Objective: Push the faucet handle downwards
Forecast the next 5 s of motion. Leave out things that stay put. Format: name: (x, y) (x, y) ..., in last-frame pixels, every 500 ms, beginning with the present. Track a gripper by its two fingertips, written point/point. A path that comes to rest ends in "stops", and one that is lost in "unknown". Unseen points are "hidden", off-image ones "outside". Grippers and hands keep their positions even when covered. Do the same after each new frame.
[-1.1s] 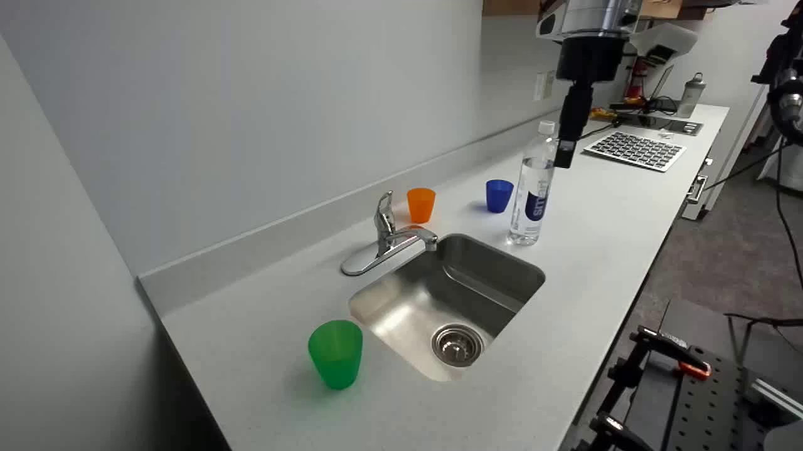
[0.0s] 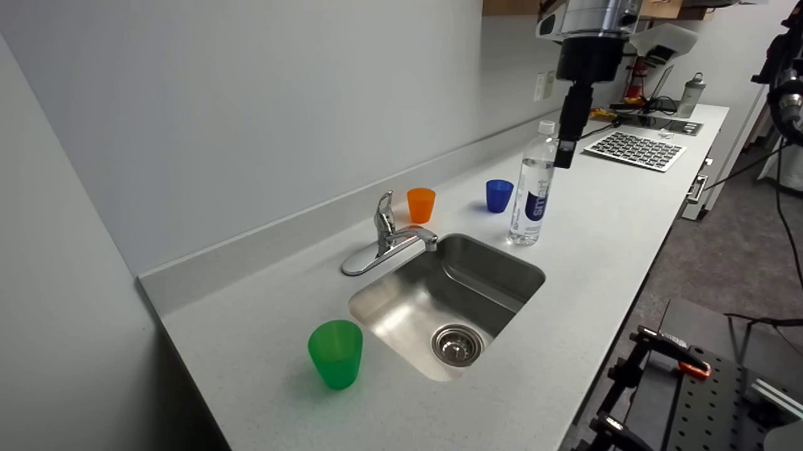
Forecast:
gripper: (564, 156)/(562, 166) (563, 156)/(561, 166) (550, 155)/(546, 167) (513, 150)/(504, 162) (463, 155)/(449, 167) (434, 158)/(416, 171) (425, 158)/(404, 171) (425, 159)/(404, 171) (423, 163)/(403, 176) (402, 173)/(380, 187) (380, 180)/(357, 195)

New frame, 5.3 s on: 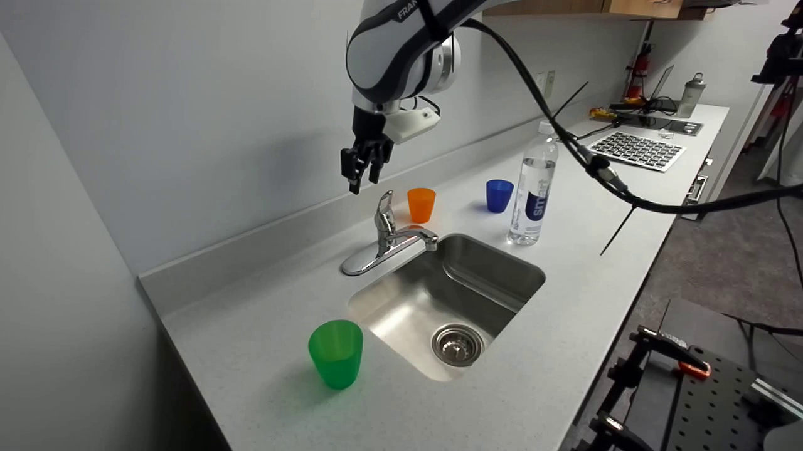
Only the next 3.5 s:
gripper: (372, 181)/(355, 191) (362, 188)/(359, 190) (366, 196)/(366, 196) (375, 205)/(375, 205) (396, 201)/(396, 201) (411, 206)/(411, 206) (412, 205)/(412, 205) (404, 189)/(404, 189)

